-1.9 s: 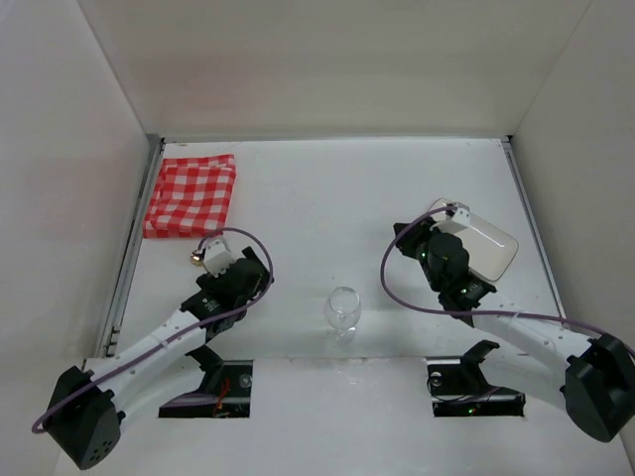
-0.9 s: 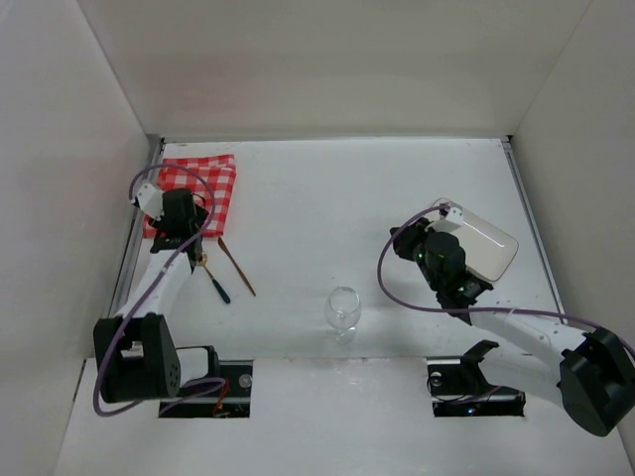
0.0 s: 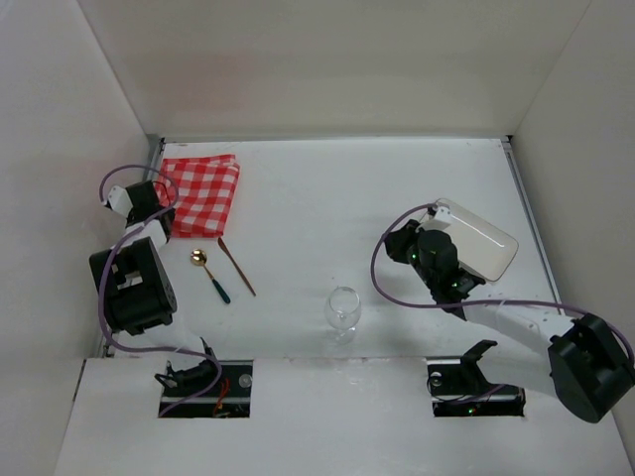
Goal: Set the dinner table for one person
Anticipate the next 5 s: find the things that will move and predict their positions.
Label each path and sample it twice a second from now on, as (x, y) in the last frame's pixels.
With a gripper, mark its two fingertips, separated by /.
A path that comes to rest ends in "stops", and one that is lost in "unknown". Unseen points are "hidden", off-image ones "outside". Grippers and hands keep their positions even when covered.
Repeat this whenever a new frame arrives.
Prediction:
red checkered cloth: (195, 196) (203, 181) (253, 184) (274, 185) (274, 185) (269, 183) (299, 190) (321, 197) (332, 201) (334, 196) (334, 195)
robot's left gripper: (166, 217)/(166, 217) (250, 145)/(250, 145) (317, 177)/(334, 178) (263, 205)/(277, 198) (244, 229)/(256, 219) (237, 237)/(248, 227) (266, 241)/(273, 237) (277, 242)/(284, 238) (283, 240)/(290, 236) (283, 232)/(290, 228) (285, 232)/(298, 225)
robot's right gripper: (384, 234)/(387, 235) (383, 236)/(385, 237) (378, 232)/(393, 237) (366, 202)/(381, 213) (349, 191)/(358, 201) (347, 194)/(347, 194) (384, 193)/(384, 193) (399, 227)/(399, 227) (406, 231)/(406, 231) (409, 221)/(409, 222) (407, 210)/(414, 224)

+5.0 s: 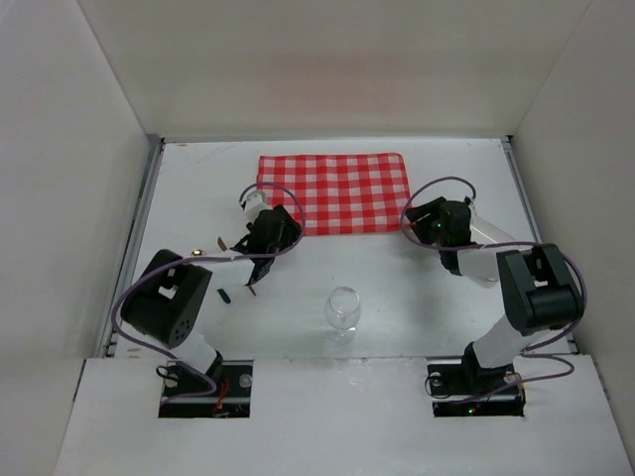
white rectangular plate: (470, 239) (470, 239) (470, 239) (472, 237) (473, 235) (472, 228) (472, 222) (472, 220) (468, 222) (471, 214) (435, 194)
robot's left gripper: (285, 232)/(298, 225) (274, 231)/(288, 223) (279, 247)/(294, 240) (280, 246)/(296, 240) (281, 246)/(296, 240) (282, 248)/(297, 242) (282, 248)/(297, 242) (282, 248)/(297, 241) (283, 248)/(298, 242) (284, 244)/(300, 236) (293, 213)/(306, 204)
robot's right gripper: (407, 210)/(414, 224) (430, 226)/(435, 243) (467, 252)/(468, 272) (469, 258)/(469, 269) (492, 252)/(492, 269) (466, 238)/(468, 257) (463, 237)/(462, 245) (475, 235)/(474, 248) (476, 241)/(476, 242) (483, 234)/(483, 237) (453, 213)/(453, 215)

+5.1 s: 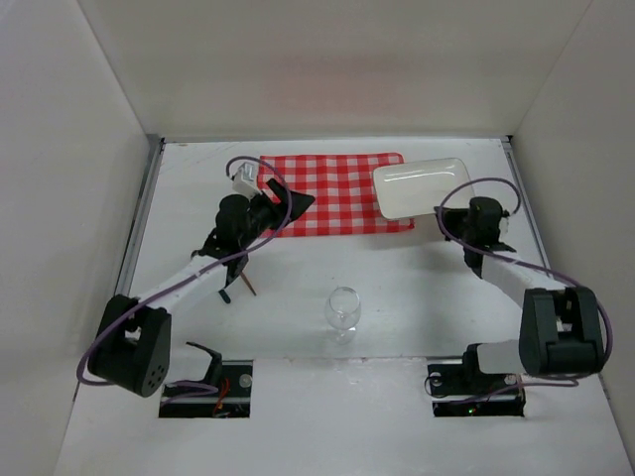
white rectangular plate: (424, 188) (373, 190) (370, 190) (363, 189) (352, 186) (338, 186) (332, 184) (327, 185) (322, 190) stops
robot's left gripper: (299, 205)/(312, 198) (321, 201)/(337, 198) (323, 203)/(335, 201) (330, 198)/(331, 197) (317, 185)/(318, 185) (303, 181)/(305, 180) (297, 177)/(299, 174) (289, 179)/(291, 176) (279, 190)/(283, 183) (268, 176)/(271, 174) (275, 238)/(276, 238)
robot's right gripper: (437, 207)/(437, 209) (389, 206)/(389, 208) (385, 206)/(385, 209) (379, 206)/(379, 209) (368, 193)/(367, 209) (381, 176)/(380, 197) (388, 185)/(389, 204) (381, 212)/(385, 223) (382, 214)/(387, 225) (389, 213)/(389, 213) (366, 242)/(368, 242)

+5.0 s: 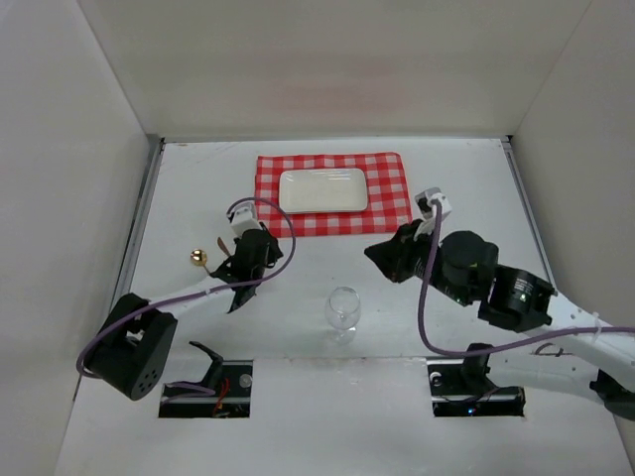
clear wine glass: (343, 313) (343, 313) (343, 313) (350, 265) (362, 187) (383, 146) (390, 148) (388, 149) (386, 148) (386, 145) (385, 142)
robot's right gripper: (365, 247)/(368, 246) (345, 284)/(361, 273) (347, 293)/(358, 284) (357, 281)/(358, 280) (392, 157)/(393, 156) (404, 118)/(405, 118) (408, 127)/(410, 127) (406, 132)/(408, 132) (401, 129)/(411, 128) (399, 126)/(412, 125) (403, 114)/(417, 113)

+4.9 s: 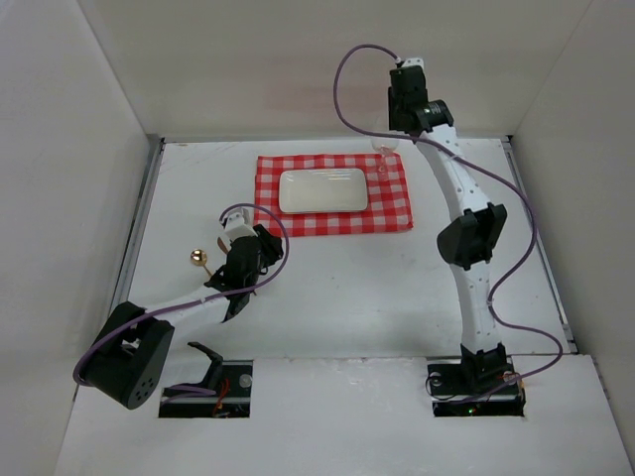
copper knife: (236, 266) (236, 266) (236, 266) (236, 266) (236, 266) hidden (236, 262) (236, 263) (235, 265) (235, 266) (304, 235)
robot's left gripper: (271, 242)/(279, 239) (271, 242)/(279, 239) (250, 235)/(256, 231) (237, 254)/(242, 249) (240, 287)/(247, 281) (241, 284)/(247, 279) (242, 278)/(248, 272) (240, 276)/(245, 272) (243, 276)/(246, 274) (243, 275)/(243, 275) (302, 241)/(302, 241)
robot's right gripper: (401, 118)/(415, 118) (404, 111)/(412, 110) (346, 191)/(349, 191) (337, 248)/(342, 246) (349, 266)/(356, 264) (336, 278)/(342, 275) (335, 280)/(341, 278) (334, 282)/(340, 279) (335, 280)/(341, 276) (337, 278)/(343, 275) (385, 245)/(390, 245)

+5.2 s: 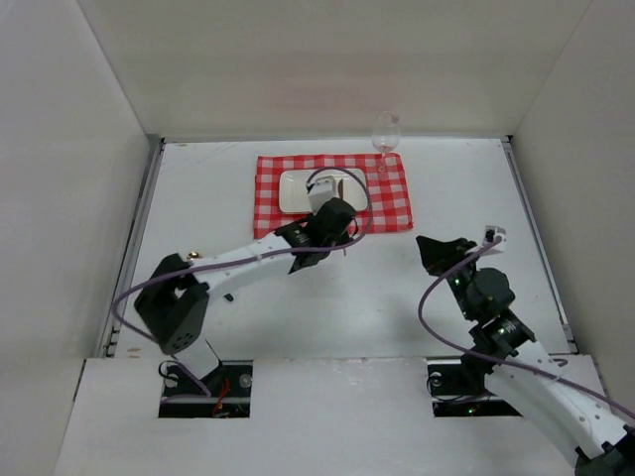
copper knife: (342, 217) (370, 202) (380, 189) stops
robot's left gripper: (345, 232)/(346, 231) (384, 210)/(385, 210) (383, 202)/(383, 202) (377, 201)/(378, 200) (381, 198)/(382, 198) (381, 201)/(386, 200) (373, 200)/(386, 197) (304, 212)/(305, 211) (211, 289)/(219, 280) (220, 292)/(227, 284) (221, 291)/(223, 289)
robot's right gripper: (418, 236)/(421, 236) (429, 239)/(431, 240) (428, 238)/(432, 241) (427, 239)/(432, 242) (426, 240)/(430, 243) (425, 240)/(430, 243) (425, 240)/(430, 243) (419, 244)/(421, 245) (388, 255)/(394, 256) (382, 255)/(388, 256) (382, 255)/(389, 255)

